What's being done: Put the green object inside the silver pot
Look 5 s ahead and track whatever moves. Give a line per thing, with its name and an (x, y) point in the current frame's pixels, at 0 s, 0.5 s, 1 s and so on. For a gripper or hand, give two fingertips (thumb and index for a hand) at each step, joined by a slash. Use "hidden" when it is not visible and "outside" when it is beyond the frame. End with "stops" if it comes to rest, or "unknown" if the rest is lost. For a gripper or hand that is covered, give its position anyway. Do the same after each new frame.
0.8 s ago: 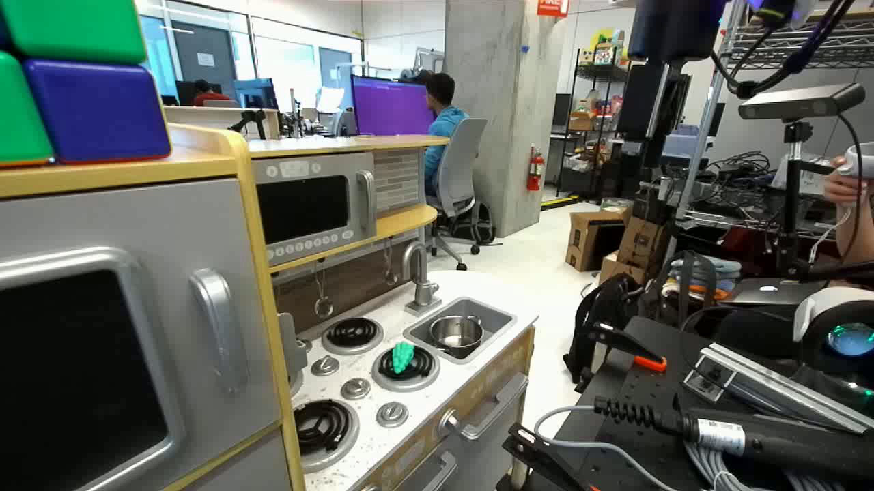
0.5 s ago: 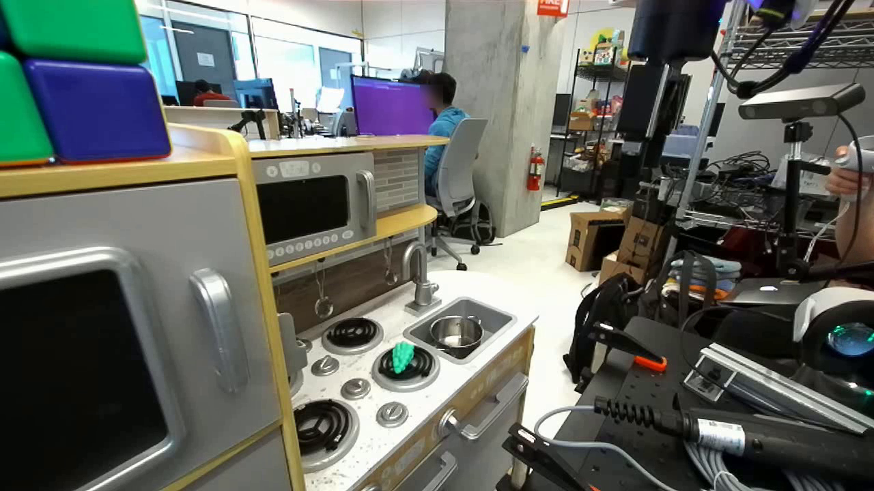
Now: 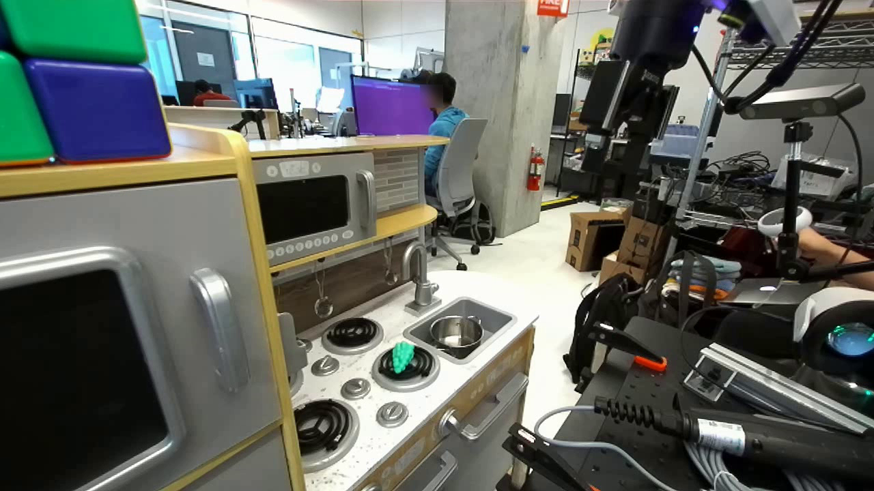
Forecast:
green toy grapes: (403, 357) (403, 357) (403, 357) (403, 357) (403, 357) (403, 357) (403, 357) (403, 357) (403, 357) (402, 356) (416, 330)
white VR controller: (784, 224) (809, 202) (782, 242) (752, 285) (724, 322) (729, 334) (731, 345) (729, 351) hidden (746, 336) (764, 292)
human hand: (791, 228)/(773, 240) (801, 207)/(783, 216) (782, 241)/(766, 254) (758, 279)/(745, 295) (731, 313)/(720, 330) (735, 327)/(721, 343) (736, 340)/(722, 354) (735, 345)/(721, 359) outside outside (771, 287)/(757, 300)
gripper: (628, 172)/(595, 172) (589, 206)/(542, 201) (581, 211)/(532, 204) (535, 259)/(484, 246) (471, 298)/(425, 284) (439, 318)/(398, 304) (433, 332)/(393, 320) (435, 342)/(393, 335) (429, 347)/(386, 342) (420, 353)/(399, 350) (420, 339)/(402, 334)

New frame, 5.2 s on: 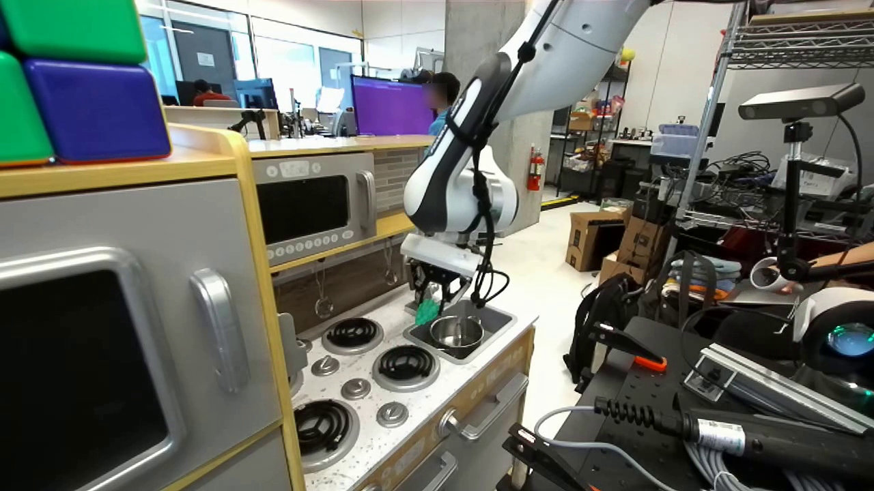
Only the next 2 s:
green toy grapes: (427, 312) (483, 259) (470, 283) (460, 306) (453, 327)
white VR controller: (770, 276) (720, 318) (718, 348) (716, 349) (712, 340)
human hand: (778, 267)/(765, 280) (726, 308)/(716, 326) (725, 338)/(714, 353) (722, 339)/(711, 355) (718, 332)/(706, 349)
gripper: (440, 313)/(422, 308) (498, 259)/(483, 254) (482, 282)/(468, 278) (476, 305)/(462, 301) (465, 311)/(451, 307)

